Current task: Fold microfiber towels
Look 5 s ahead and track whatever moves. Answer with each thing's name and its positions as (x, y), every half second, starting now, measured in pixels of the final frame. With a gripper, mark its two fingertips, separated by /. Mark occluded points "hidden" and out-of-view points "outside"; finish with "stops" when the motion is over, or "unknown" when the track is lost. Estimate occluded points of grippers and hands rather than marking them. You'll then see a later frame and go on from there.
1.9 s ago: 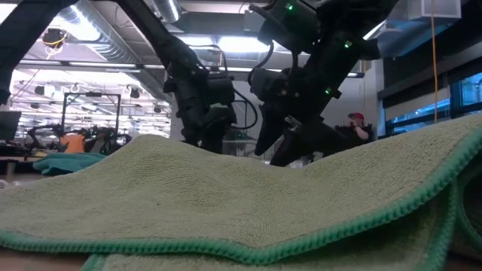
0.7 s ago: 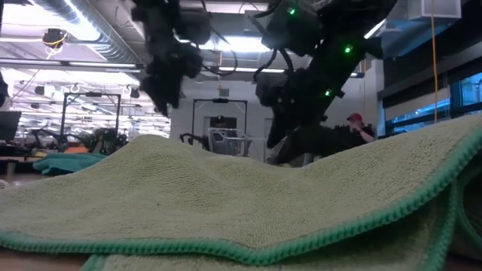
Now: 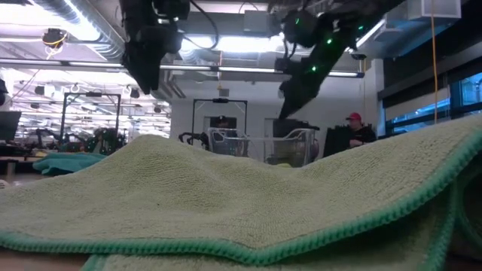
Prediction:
clear plastic bin: (261, 151) (270, 150) (286, 151) (291, 152) (317, 153) (334, 154) (338, 154) (338, 154) (335, 154) (332, 154) (331, 154)
robot's left gripper: (148, 95)/(155, 91) (157, 94)/(164, 91) (161, 94)/(168, 90) (166, 93)/(174, 89) (166, 93)/(174, 89) (166, 93)/(174, 89) (167, 93)/(174, 89) (167, 93)/(174, 89) (172, 91)/(180, 87) (174, 90)/(182, 85) (178, 84)/(183, 78)
robot's right gripper: (280, 119)/(285, 115) (311, 140)/(310, 135) (333, 127)/(333, 122) (317, 144)/(317, 141) (351, 144)/(351, 139) (376, 135)/(375, 128) (363, 103)/(370, 101) (389, 131)/(396, 135) (375, 155)/(389, 152) (358, 150)/(373, 152) (308, 106)/(315, 113)

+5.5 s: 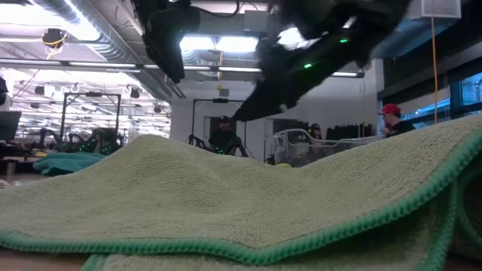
yellow microfiber towel: (282, 173) (285, 173) (297, 172) stops
robot's right gripper: (234, 121)/(241, 122) (248, 190)/(254, 184) (349, 191)/(327, 184) (363, 138)/(349, 136) (312, 137)/(310, 137) (280, 153)/(289, 152) (291, 166)/(300, 165) (293, 177)/(302, 175) (295, 175)/(298, 174) (283, 161)/(283, 161) (334, 166)/(334, 166)

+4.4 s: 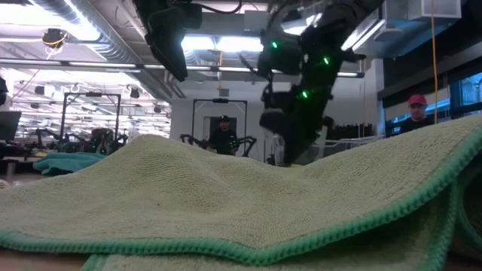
robot's right gripper: (287, 164)/(287, 163) (312, 166)/(312, 166) (340, 179)/(341, 179) (287, 191)/(287, 190) (288, 151)/(288, 151) (258, 187)/(258, 187) (341, 172)/(341, 172) (325, 163)/(325, 163) (295, 180)/(295, 180) (309, 148)/(309, 147) (304, 143)/(304, 142)

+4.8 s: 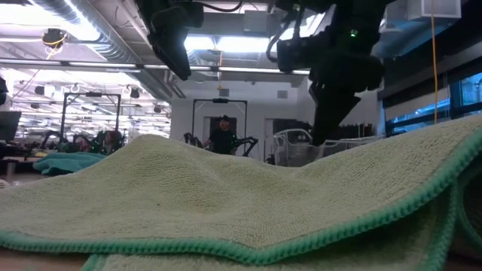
robot's left gripper: (186, 80)/(189, 76) (185, 81)/(188, 78) (174, 101)/(175, 100) (178, 100)/(180, 98) stops
robot's right gripper: (315, 145)/(315, 145) (271, 159)/(271, 154) (270, 190)/(271, 176) (271, 189)/(271, 181) (271, 188)/(270, 181) (278, 188)/(276, 181) (282, 186)/(281, 185) (285, 190)/(282, 183) (289, 179)/(288, 177) (307, 179)/(307, 179) (315, 157)/(315, 157)

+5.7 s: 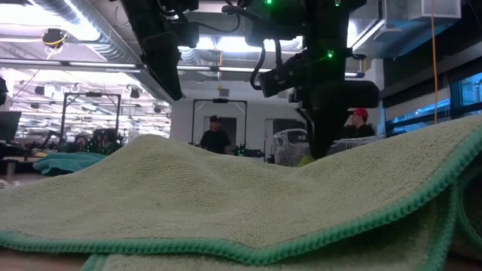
robot's left gripper: (178, 100)/(180, 99) (178, 100)/(180, 98) (178, 100)/(181, 98) (178, 100)/(181, 98) (179, 100)/(181, 98) (181, 99)/(183, 97) (181, 99)/(183, 97) (182, 99)/(185, 96) (193, 94)/(197, 90) (196, 92)/(200, 88) (198, 91)/(203, 87)
robot's right gripper: (320, 159)/(317, 157) (327, 179)/(321, 173) (319, 190)/(315, 184) (312, 187)/(312, 184) (327, 177)/(327, 176) (328, 172)/(328, 172) (328, 161)/(326, 160) (361, 107)/(359, 106) (380, 157)/(383, 162) (373, 158)/(374, 160) (381, 161)/(385, 169)

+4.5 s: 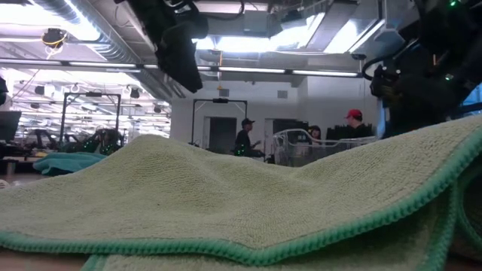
yellow microfiber towel: hidden hidden hidden hidden hidden (302, 123) (303, 107) (317, 132) (320, 152) (321, 160) (321, 163)
robot's right gripper: (373, 158)/(374, 160) (381, 161)/(385, 169) (354, 174)/(373, 189) (310, 176)/(326, 195) (295, 189)/(296, 190) (293, 112)/(293, 112) (307, 76)/(307, 76) (308, 108)/(308, 108) (332, 146)/(336, 147) (338, 128)/(352, 128) (309, 121)/(319, 123)

